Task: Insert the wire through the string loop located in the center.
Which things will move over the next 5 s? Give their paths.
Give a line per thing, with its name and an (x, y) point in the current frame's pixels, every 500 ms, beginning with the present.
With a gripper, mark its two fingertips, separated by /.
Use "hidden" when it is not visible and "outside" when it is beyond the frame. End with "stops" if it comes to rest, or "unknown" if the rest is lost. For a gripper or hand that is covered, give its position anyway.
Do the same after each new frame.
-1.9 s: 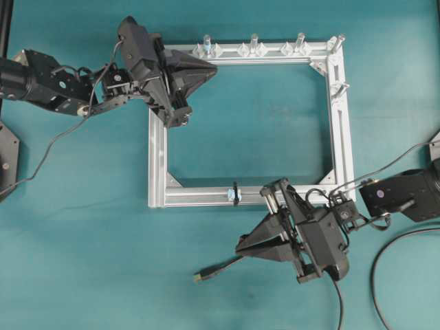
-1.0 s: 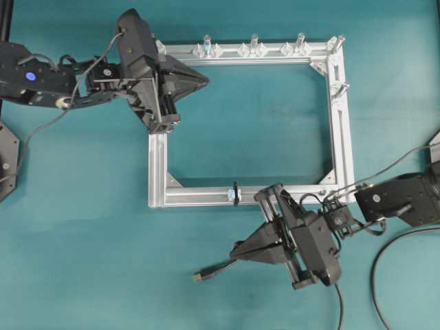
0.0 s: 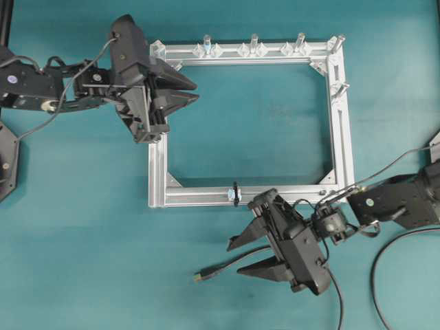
black wire with USB plug: (294, 250) (294, 250) (294, 250) (303, 253) (306, 254) (316, 247) (334, 239) (349, 235) (358, 227) (358, 212) (358, 210)
robot's left gripper: (194, 83)/(199, 101) (186, 97)/(190, 115) (186, 97)/(190, 116) (185, 103)/(189, 121) (181, 107)/(185, 125) (179, 109)/(183, 126) (179, 108)/(182, 126) (167, 107)/(170, 125) (165, 107)/(168, 125) (166, 113)/(169, 131) (166, 113)/(169, 132)
robot's right gripper: (243, 281)/(229, 252) (236, 284)/(223, 255) (234, 286)/(221, 260) (234, 276)/(229, 267) (233, 273)/(230, 268) (237, 267)/(235, 261) (255, 255)/(252, 249) (266, 250)/(263, 245) (282, 234)/(280, 228) (278, 203)/(277, 197) (279, 203)/(278, 197)

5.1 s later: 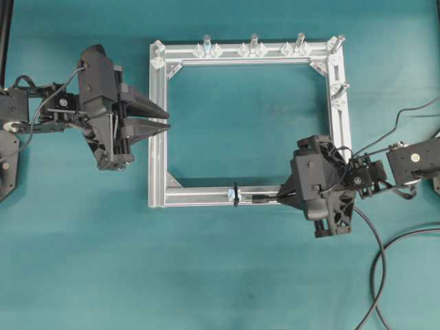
black wire with USB plug: (358, 210) (356, 210) (356, 210) (342, 208) (334, 208) (326, 209) (318, 210) stops
robot's left gripper: (166, 113)/(169, 132) (166, 113)/(169, 132) (166, 113)/(169, 132) (167, 121)/(169, 140) (168, 132)/(169, 151) (169, 143)/(169, 164) (205, 152)/(204, 200) (219, 165)/(217, 213) (219, 174)/(216, 220) (227, 181)/(224, 215) (230, 191)/(229, 203)
robot's right gripper: (278, 203)/(277, 197) (276, 203)/(275, 197) (275, 202)/(275, 197) (263, 199)/(262, 193) (241, 200)/(240, 195) (236, 201)/(235, 195) stops

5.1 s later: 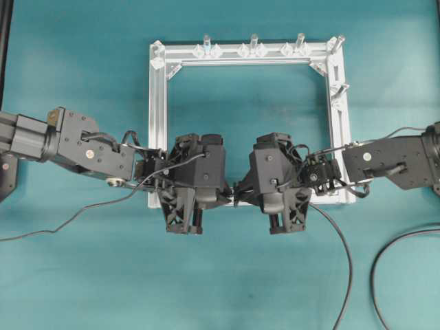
black wire with USB plug: (317, 209) (317, 209) (310, 216) (309, 216) (282, 214) (252, 207) (232, 199) (224, 195) (221, 195) (223, 194) (230, 193)
robot's left gripper: (229, 191)/(228, 203) (228, 191)/(227, 203) (225, 192)/(224, 204) (224, 192)/(223, 204) (198, 188)/(197, 200) (159, 192)/(157, 204) (125, 187)/(124, 199) (119, 187)/(118, 198) (115, 186)/(115, 197) (115, 182)/(114, 202) (114, 176)/(114, 208)
robot's right gripper: (236, 200)/(235, 194) (236, 200)/(236, 194) (241, 214)/(240, 179) (242, 213)/(241, 179) (251, 211)/(249, 178) stops

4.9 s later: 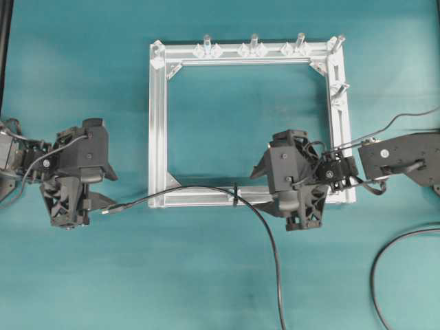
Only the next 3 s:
robot's left gripper: (114, 176)/(114, 208) (122, 174)/(121, 208) (120, 155)/(116, 192) (104, 139)/(99, 178) (94, 137)/(89, 176) (90, 135)/(84, 175) (90, 135)/(84, 174)
robot's right gripper: (252, 211)/(250, 177) (252, 211)/(250, 177) (267, 187)/(266, 150) (301, 177)/(299, 139) (328, 173)/(325, 135) (349, 158)/(347, 119) (350, 159)/(347, 120)

